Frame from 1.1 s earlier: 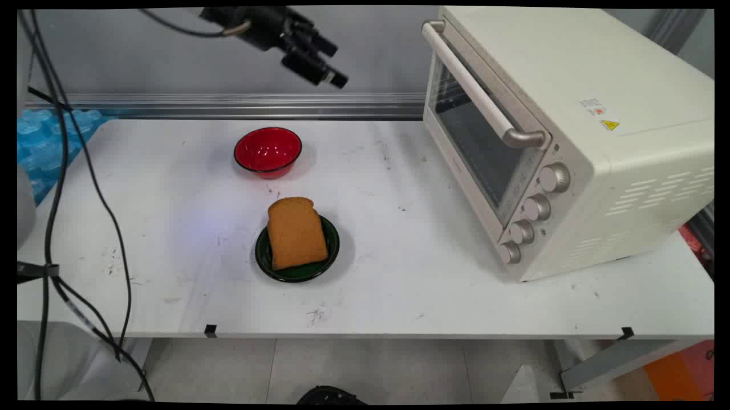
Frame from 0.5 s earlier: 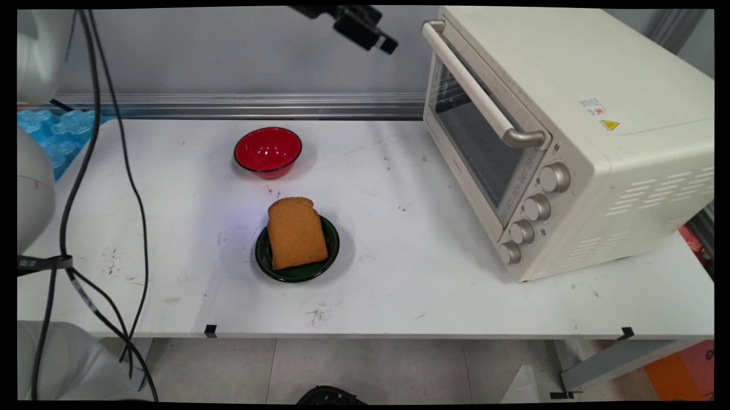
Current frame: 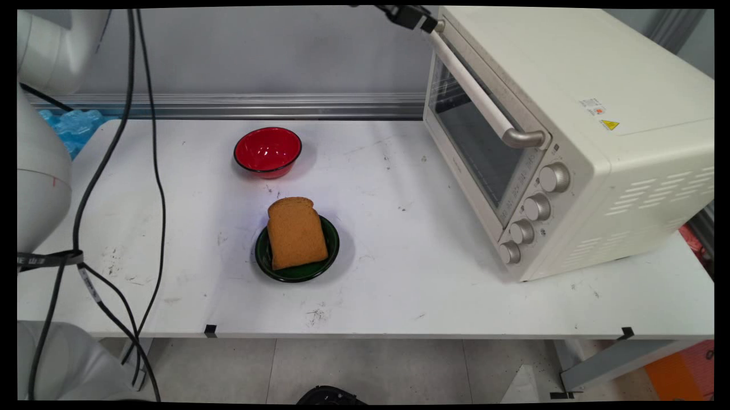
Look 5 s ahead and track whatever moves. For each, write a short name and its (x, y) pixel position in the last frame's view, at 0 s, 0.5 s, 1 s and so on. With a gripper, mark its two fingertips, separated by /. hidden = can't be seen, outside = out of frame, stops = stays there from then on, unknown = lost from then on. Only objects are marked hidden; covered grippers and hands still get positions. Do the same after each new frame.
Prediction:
toaster oven door with handle: (479, 123) (479, 123) (479, 123) (479, 123) (478, 123) (471, 126) (464, 128) (455, 132) (439, 140) (425, 147) (414, 156)
black robot gripper: (440, 27)/(427, 11) (453, 28)/(444, 18) (467, 42)/(458, 31) (471, 53)/(462, 42) (470, 63)/(462, 53) (460, 75)/(453, 65) (450, 88)/(444, 76) (436, 101)/(431, 90) (414, 118)/(409, 107) (393, 135)/(388, 125) (375, 149)/(371, 138)

